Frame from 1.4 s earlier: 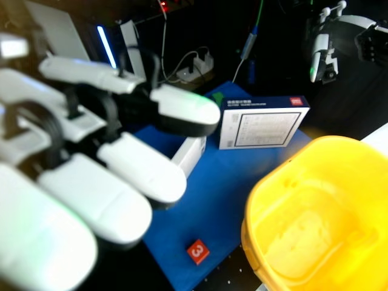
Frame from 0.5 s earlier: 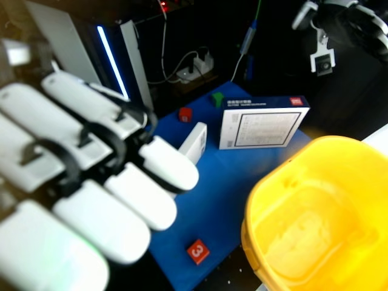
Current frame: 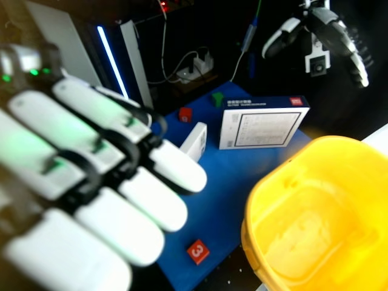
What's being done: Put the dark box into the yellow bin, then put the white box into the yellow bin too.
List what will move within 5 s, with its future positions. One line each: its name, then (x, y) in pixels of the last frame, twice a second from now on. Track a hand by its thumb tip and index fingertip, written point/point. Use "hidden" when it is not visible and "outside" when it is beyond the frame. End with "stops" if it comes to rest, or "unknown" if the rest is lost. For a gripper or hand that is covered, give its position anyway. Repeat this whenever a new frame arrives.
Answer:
dark blue and white calculator box: (263, 122) (263, 122) (263, 122) (263, 122) (259, 121) (258, 116) (283, 80) (332, 50) (364, 56) (367, 65) (370, 75)
yellow bin: (324, 221) (324, 224) (323, 227) stops
left robot hand: (136, 155)/(203, 184) (139, 154)/(203, 185) (142, 153)/(204, 186) (145, 152)/(204, 187) (145, 152)/(203, 189) (145, 152)/(201, 191) (145, 153)/(200, 193) (158, 152)/(223, 176) (164, 149)/(239, 172) (170, 141)/(253, 159) (176, 133)/(266, 146)
right robot hand: (264, 56)/(365, 85) (258, 69)/(342, 103) (252, 82)/(320, 120) (246, 96)/(297, 138) (253, 96)/(280, 128) (259, 92)/(268, 115) (284, 45)/(295, 70) (336, 12)/(353, 33) outside outside outside

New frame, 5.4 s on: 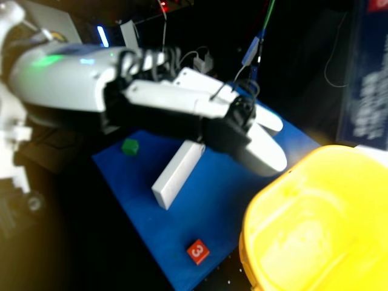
dark blue and white calculator box: (372, 73) (367, 205) (303, 249) stops
white box: (180, 165) (180, 165) (180, 165) (180, 165) (180, 165) (180, 165) (180, 165) (184, 164) (193, 160) (216, 148) (227, 149)
left robot hand: (185, 124)/(281, 127) (181, 127)/(275, 133) (181, 129)/(272, 138) (173, 135)/(252, 147) (166, 141)/(233, 156) (163, 145)/(220, 167) (161, 153)/(209, 183) (167, 159)/(189, 179) (174, 155)/(198, 176) (194, 142)/(222, 165) (199, 139)/(234, 160)
right robot hand: outside (377, 53)/(387, 61) (369, 45)/(387, 58) (355, 59)/(387, 59) (342, 74)/(387, 60) (345, 77)/(387, 63) (354, 71)/(387, 61) (364, 59)/(387, 55) (361, 69)/(387, 60) (346, 76)/(387, 61) (336, 77)/(387, 62)

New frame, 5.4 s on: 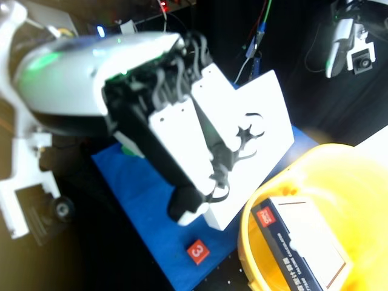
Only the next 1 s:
white box: (235, 150) (272, 161) hidden
left robot hand: (203, 136)/(244, 156) (243, 145)/(303, 170) (268, 166)/(366, 144)
right robot hand: (329, 77)/(387, 64) (310, 78)/(387, 67) (298, 73)/(387, 75)

